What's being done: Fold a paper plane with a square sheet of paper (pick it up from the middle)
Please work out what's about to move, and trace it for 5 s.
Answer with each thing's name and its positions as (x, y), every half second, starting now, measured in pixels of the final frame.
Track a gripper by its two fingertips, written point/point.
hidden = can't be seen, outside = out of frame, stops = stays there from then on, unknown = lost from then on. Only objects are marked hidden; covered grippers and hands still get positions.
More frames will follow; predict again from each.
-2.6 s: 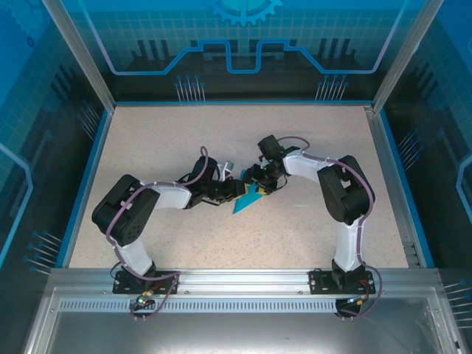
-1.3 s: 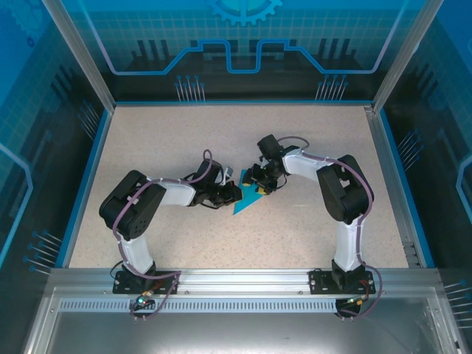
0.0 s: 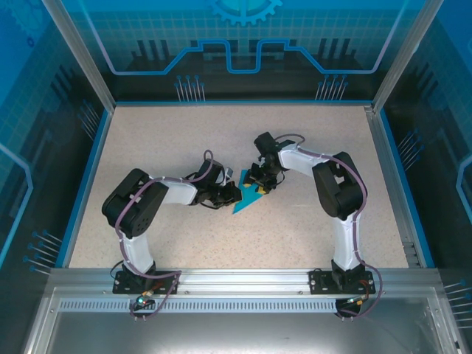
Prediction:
robot's right gripper: (247, 187)/(257, 192) (247, 185)/(258, 190) (245, 180)/(246, 181) (243, 189)/(243, 189) (244, 192)/(245, 192) (248, 190)/(248, 190) (256, 180)/(256, 180) (248, 174)/(248, 174) (250, 181)/(251, 181) (268, 165)/(269, 165) (245, 185)/(246, 186)

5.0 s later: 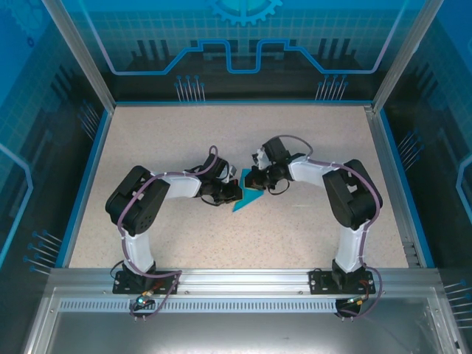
robot's left gripper: (242, 199)/(242, 199) (241, 199)/(242, 199) (241, 199)/(242, 199) (241, 199)/(244, 198) (245, 196)/(246, 196) (242, 204)/(242, 204) (241, 206)/(241, 206) (239, 209)/(239, 209) (234, 213)/(234, 213) (243, 200)/(243, 200) (240, 205)/(240, 205)

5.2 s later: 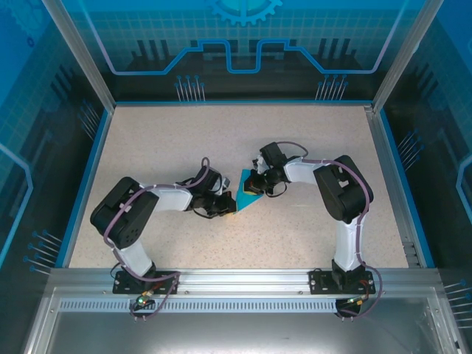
robot's left gripper: (236, 211)/(236, 211) (237, 202)/(237, 202) (239, 206)/(239, 206) stops
robot's right gripper: (245, 192)/(245, 192) (245, 192)/(245, 192) (245, 192)/(245, 192) (245, 191)/(245, 191) (241, 199)/(241, 199) (241, 201)/(241, 201) (249, 190)/(249, 190) (261, 175)/(261, 175) (263, 173)/(263, 173) (243, 192)/(243, 192) (253, 182)/(253, 182)

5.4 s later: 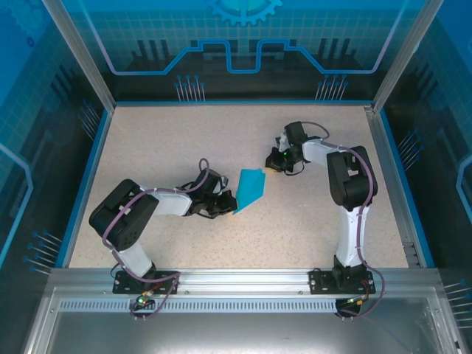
turquoise folded paper: (249, 187) (249, 187) (248, 187) (247, 186) (243, 172) (240, 158) (237, 153) (227, 157) (217, 160) (210, 166) (215, 179)
robot's left gripper: (236, 208)/(236, 208) (234, 194)/(241, 191) (222, 192)/(235, 185) (214, 193)/(230, 184) (213, 186)/(229, 174) (229, 173)/(237, 160) (232, 162)/(236, 156) (233, 160)/(234, 160) (223, 158)/(225, 157) (204, 170)/(206, 171) (214, 184)/(228, 186)
robot's right gripper: (266, 168)/(266, 168) (259, 170)/(267, 174) (246, 185)/(254, 189) (243, 186)/(245, 187) (240, 172)/(240, 172) (239, 150)/(239, 150) (238, 152)/(238, 152) (238, 154)/(240, 157) (260, 148)/(273, 156) (269, 157)/(286, 165) (270, 157)/(287, 165)

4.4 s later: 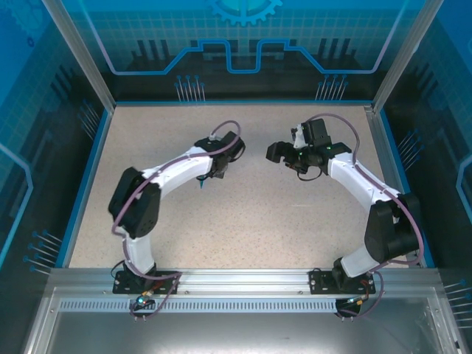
turquoise folded paper: (209, 162) (215, 179) (215, 179) (215, 179) (224, 180) (236, 181) (241, 181) stops
robot's left gripper: (203, 166)/(205, 167) (214, 181)/(225, 185) (194, 171)/(212, 164) (165, 185)/(184, 170) (168, 183)/(186, 167) (173, 184)/(191, 169) (190, 186)/(207, 172) (210, 188)/(224, 175) (226, 193)/(236, 183) (229, 191)/(239, 182) (231, 190)/(239, 183)
robot's right gripper: (268, 156)/(285, 164) (270, 157)/(287, 165) (236, 173)/(253, 176) (196, 194)/(208, 193) (205, 201)/(217, 199) (241, 199)/(251, 196) (236, 187)/(247, 188) (240, 188)/(250, 190) (242, 186)/(251, 190) stops

